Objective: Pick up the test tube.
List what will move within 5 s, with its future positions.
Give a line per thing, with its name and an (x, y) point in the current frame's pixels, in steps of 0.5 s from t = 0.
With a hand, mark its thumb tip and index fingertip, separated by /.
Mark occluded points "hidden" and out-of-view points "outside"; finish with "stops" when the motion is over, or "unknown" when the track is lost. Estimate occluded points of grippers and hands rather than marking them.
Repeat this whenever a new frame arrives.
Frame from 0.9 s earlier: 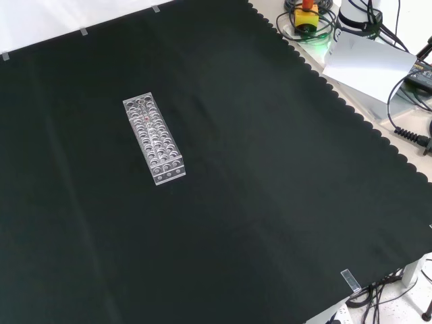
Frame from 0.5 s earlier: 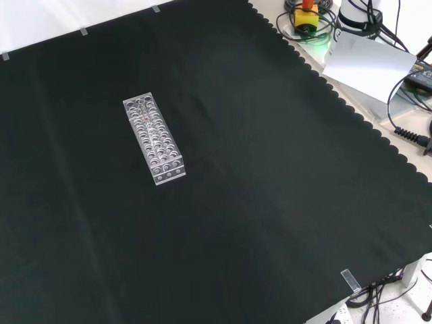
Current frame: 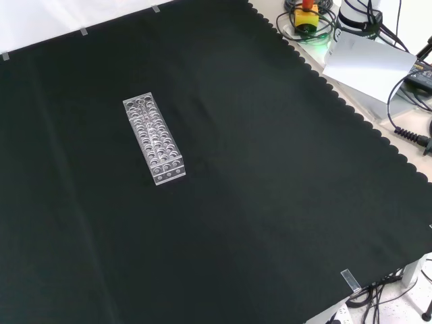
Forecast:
white five-fingered robot hand: outside outside outside outside (169, 89)/(123, 85) (169, 99)/(128, 97) (169, 110)/(134, 109) (165, 113)/(136, 111) (159, 113)/(138, 110) (154, 114)/(140, 109) (146, 110)/(133, 105)

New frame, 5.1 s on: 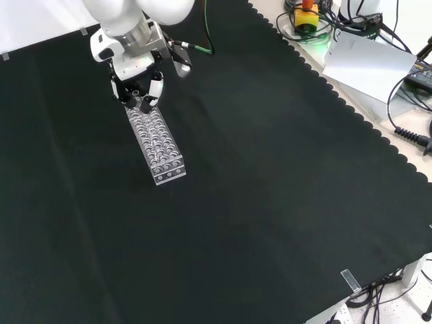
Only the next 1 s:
clear glass test tube: (142, 111) (140, 104) (134, 86)
white five-fingered robot hand: (144, 109)/(132, 105) (143, 103)/(130, 99) (142, 86)/(126, 78)

